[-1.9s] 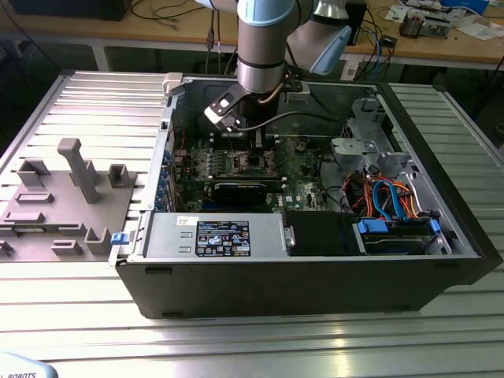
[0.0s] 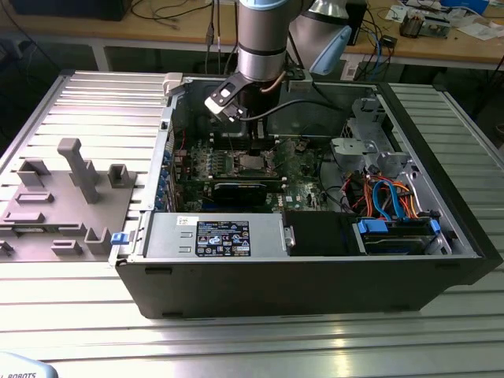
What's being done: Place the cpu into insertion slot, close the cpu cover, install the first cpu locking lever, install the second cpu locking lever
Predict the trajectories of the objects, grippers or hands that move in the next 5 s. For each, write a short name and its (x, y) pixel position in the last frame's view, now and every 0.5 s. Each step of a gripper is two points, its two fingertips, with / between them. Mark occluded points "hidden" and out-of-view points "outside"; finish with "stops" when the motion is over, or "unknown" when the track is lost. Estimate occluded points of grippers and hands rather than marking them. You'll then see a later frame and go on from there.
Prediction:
gripper: (254, 155)/(254, 154) (254, 152)/(254, 152) (255, 148)/(255, 148) (255, 145)/(255, 145) (255, 142)/(255, 142) (256, 140)/(256, 140) (256, 140)/(256, 140) (257, 140)/(257, 140) (260, 140)/(260, 140) (263, 140)/(263, 140) (265, 140)/(265, 140)

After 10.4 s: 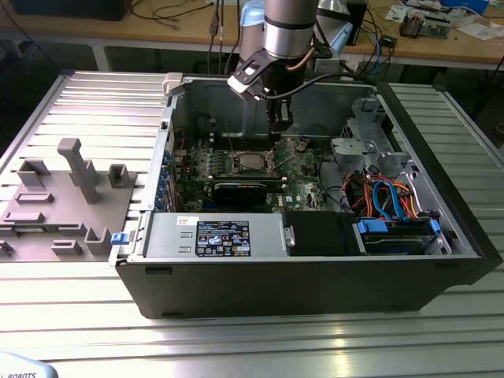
gripper: (274, 140)/(273, 140) (274, 141)/(274, 140) (275, 141)/(275, 140) (276, 141)/(275, 140) (276, 141)/(276, 140) (277, 141)/(277, 140) (279, 141)/(279, 141) (282, 141)/(282, 141) stops

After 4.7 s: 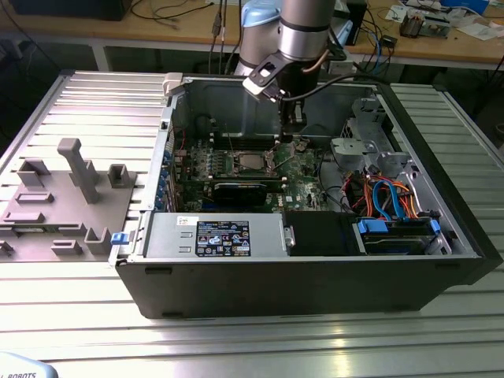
gripper: (285, 141)/(285, 141) (286, 142)/(286, 142) (289, 142)/(289, 142) (292, 142)/(292, 142) (294, 142)/(294, 142) (295, 142)/(295, 142) (296, 142)/(296, 142) (300, 142)/(300, 142) (303, 142)/(302, 142) (304, 144)/(304, 144) (305, 146)/(305, 146)

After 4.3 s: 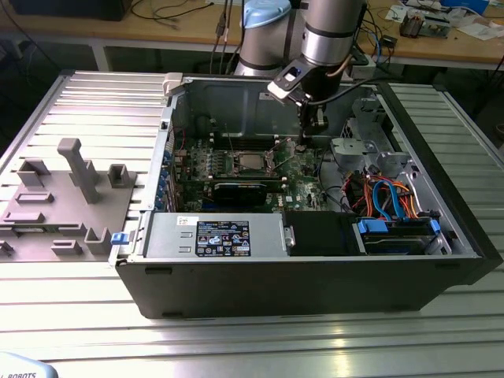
metal cpu socket cover: (282, 154) (281, 154) (280, 154) (279, 153) (278, 153) (277, 153) (276, 152) (275, 152) stops
gripper: (304, 143)/(304, 143) (305, 145)/(305, 145) (301, 147)/(301, 147) (297, 147)/(297, 147) (294, 147)/(294, 147) (292, 147)/(292, 147) (291, 147)/(291, 147) (288, 147)/(288, 147) (286, 147)/(286, 147) (284, 147)/(284, 147) (282, 147)/(282, 147)

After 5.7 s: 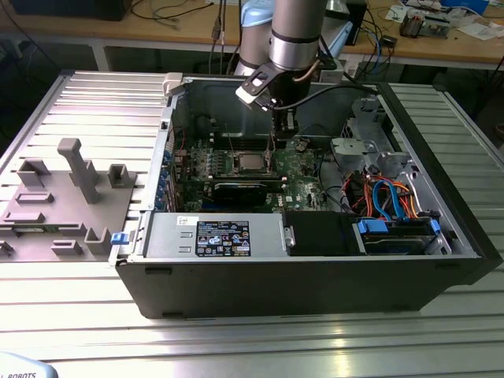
metal cpu socket cover: (269, 152) (261, 154) (256, 158) (252, 161) stops
gripper: (279, 147)/(279, 147) (277, 147)/(277, 147) (275, 147)/(275, 147) (270, 148)/(270, 148) (266, 149)/(266, 149) (262, 151)/(262, 150) (260, 151)/(260, 151) (257, 153)/(257, 152) (256, 153)/(256, 153) stops

